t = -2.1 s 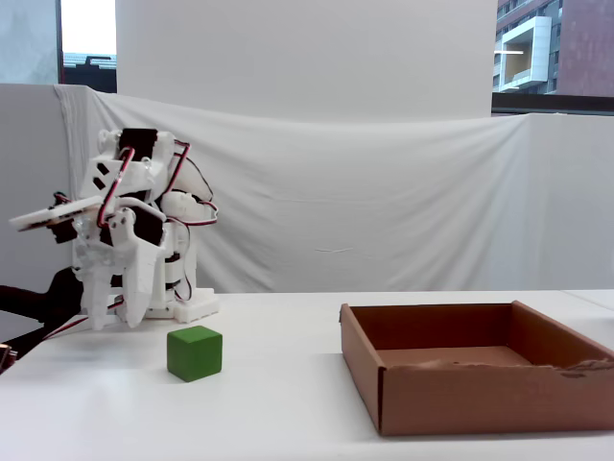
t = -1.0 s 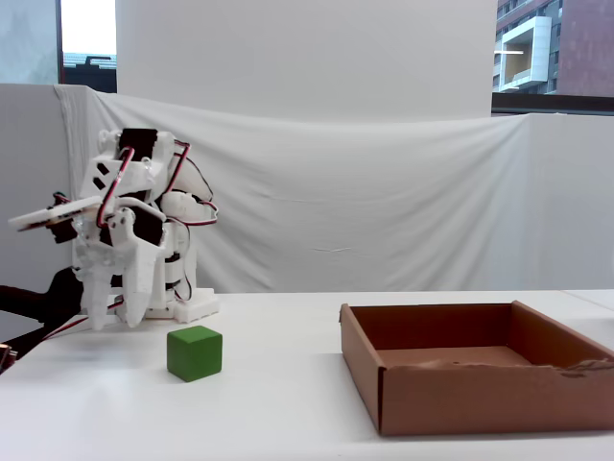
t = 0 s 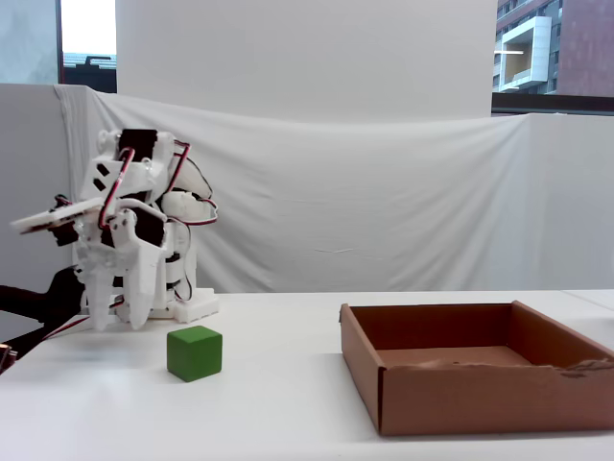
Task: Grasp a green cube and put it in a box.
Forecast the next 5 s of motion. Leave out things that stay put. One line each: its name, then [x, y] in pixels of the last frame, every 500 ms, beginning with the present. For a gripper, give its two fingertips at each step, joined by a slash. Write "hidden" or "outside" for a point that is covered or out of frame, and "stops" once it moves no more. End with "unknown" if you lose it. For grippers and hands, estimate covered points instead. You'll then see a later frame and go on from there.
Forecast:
white gripper: [100, 329]/[136, 328] [101, 301]/[141, 298] [102, 273]/[146, 268] [112, 277]/[148, 275] [126, 304]/[161, 306] [138, 309]/[172, 316] [150, 313]/[183, 326] [161, 320]/[194, 338] [170, 338]/[205, 358] [178, 331]/[215, 350] [177, 331]/[213, 349]

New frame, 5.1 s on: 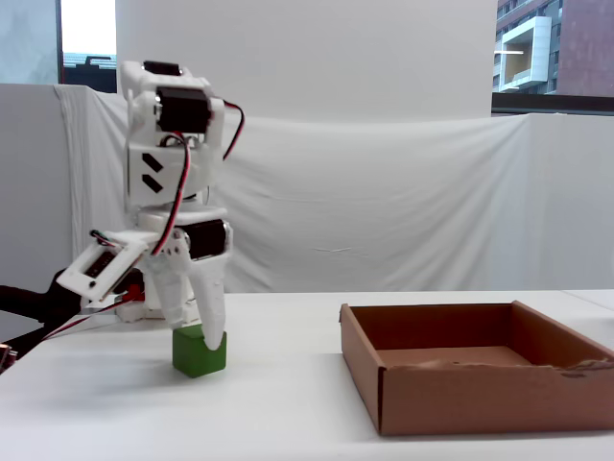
green cube: [200, 350] [200, 350] [200, 346] [200, 342] [208, 332] [250, 298] [292, 264] [374, 279] [399, 315] [400, 333] [397, 345]
white gripper: [177, 330]/[213, 349] [177, 334]/[214, 355] [177, 330]/[213, 351] [178, 327]/[212, 346] [186, 318]/[221, 335] [226, 288]/[269, 297] [266, 259]/[317, 258] [350, 276]/[400, 272] [373, 311]/[424, 310] [375, 327]/[424, 329] [373, 334]/[422, 337]

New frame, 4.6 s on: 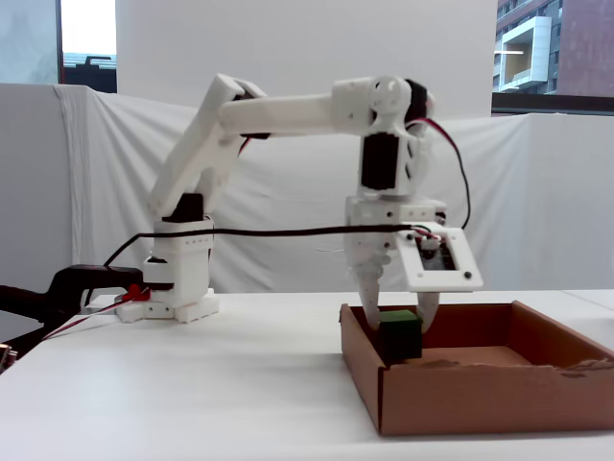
white gripper: [375, 329]/[423, 332] [372, 335]/[421, 338] [365, 324]/[416, 326] [318, 295]/[373, 292] [245, 255]/[306, 244] [165, 276]/[215, 276] [136, 298]/[183, 297] [129, 313]/[175, 311] [123, 325]/[168, 321] [115, 330]/[158, 327] [107, 330]/[148, 327]

